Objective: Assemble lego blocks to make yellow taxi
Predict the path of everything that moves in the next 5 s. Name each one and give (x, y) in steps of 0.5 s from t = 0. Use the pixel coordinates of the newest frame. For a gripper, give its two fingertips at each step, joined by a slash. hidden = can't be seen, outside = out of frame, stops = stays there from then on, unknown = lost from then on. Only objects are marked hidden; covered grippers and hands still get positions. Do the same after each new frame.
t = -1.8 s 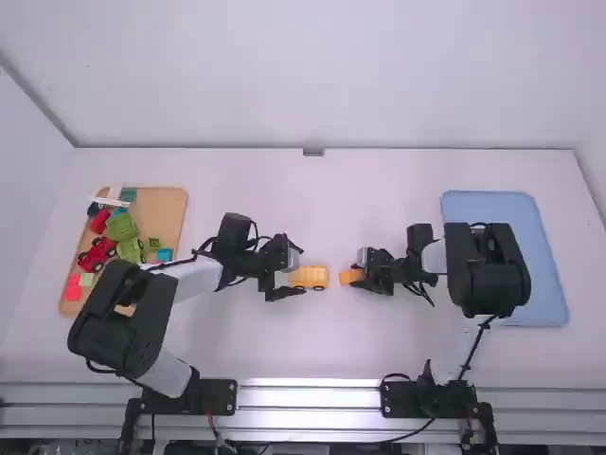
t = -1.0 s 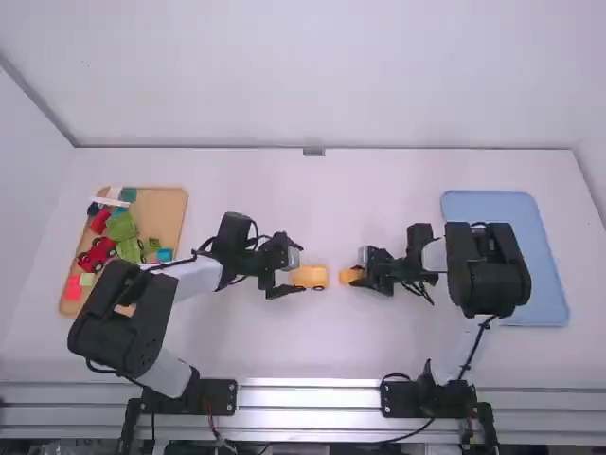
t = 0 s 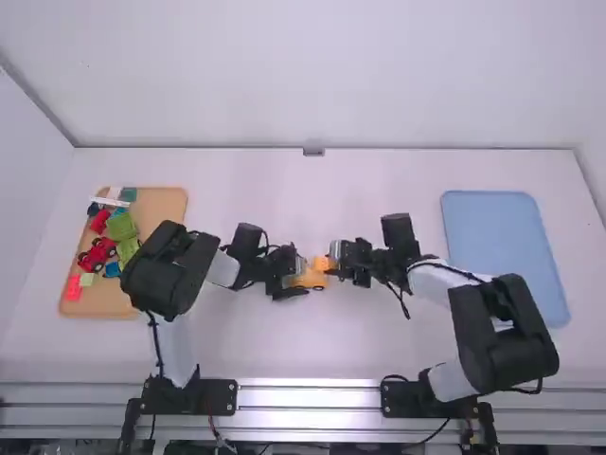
yellow lego brick: (326, 264) (319, 270) (316, 271) (312, 272) (314, 271) (317, 270) (317, 268) (317, 268) (316, 270) (314, 268) (314, 265)
robot's right gripper: (323, 269)/(324, 258) (316, 273)/(316, 263) (309, 276)/(309, 267) (308, 278)/(308, 268) (302, 279)/(302, 269) (310, 277)/(310, 267) (309, 274)/(309, 264) (310, 276)/(309, 266) (309, 278)/(308, 268) (306, 275)/(307, 265) (306, 271)/(307, 262)

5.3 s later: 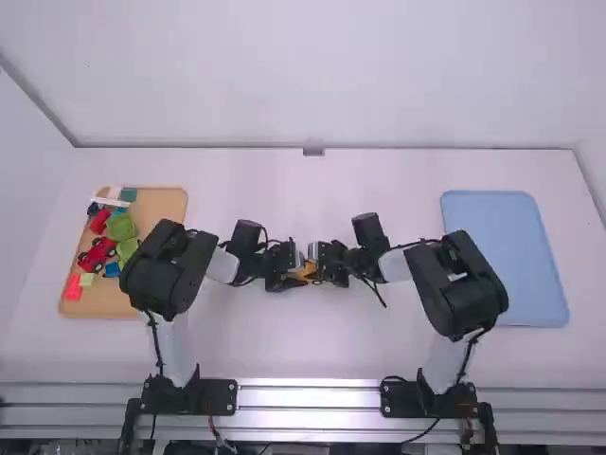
yellow wheeled car base: (306, 271) (310, 270) (307, 270) (305, 270) (304, 269) (305, 269) (306, 269) (308, 269) (308, 269) (317, 263) (339, 246)
yellow lego brick: (313, 266) (319, 265) (316, 263) (314, 263) (312, 263) (313, 263) (314, 262) (315, 262) (315, 263) (323, 257) (344, 241)
robot's left gripper: (305, 262)/(307, 282) (308, 261)/(309, 281) (306, 261)/(308, 281) (304, 259)/(307, 279) (303, 259)/(306, 279) (304, 259)/(306, 279) (306, 260)/(308, 279) (305, 256)/(309, 283) (293, 249)/(301, 280) (278, 223)/(291, 261) (248, 212)/(276, 246)
robot's right gripper: (306, 276)/(306, 266) (312, 272)/(313, 262) (309, 270)/(308, 260) (305, 269)/(305, 260) (304, 269)/(304, 259) (304, 268)/(305, 258) (304, 273)/(305, 254) (327, 266)/(329, 234) (316, 279)/(320, 245) (301, 282)/(304, 248) (302, 269)/(305, 250)

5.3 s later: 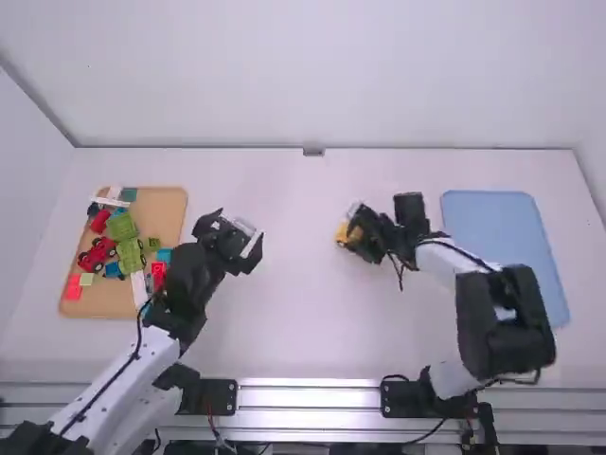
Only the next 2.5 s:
yellow wheeled car base: (352, 236) (460, 238) (483, 249) hidden hidden (485, 256)
yellow lego brick: (356, 232) (460, 238) (486, 251) hidden hidden (487, 254)
robot's left gripper: (224, 209)/(261, 234) (213, 213)/(253, 232) (220, 213)/(258, 233) (226, 198)/(263, 219) (218, 184)/(258, 202) (182, 213)/(213, 217)
robot's right gripper: (347, 243)/(357, 226) (463, 226)/(485, 223) (466, 247)/(500, 253) (464, 226)/(507, 230) (423, 204)/(469, 196) (425, 217)/(459, 216)

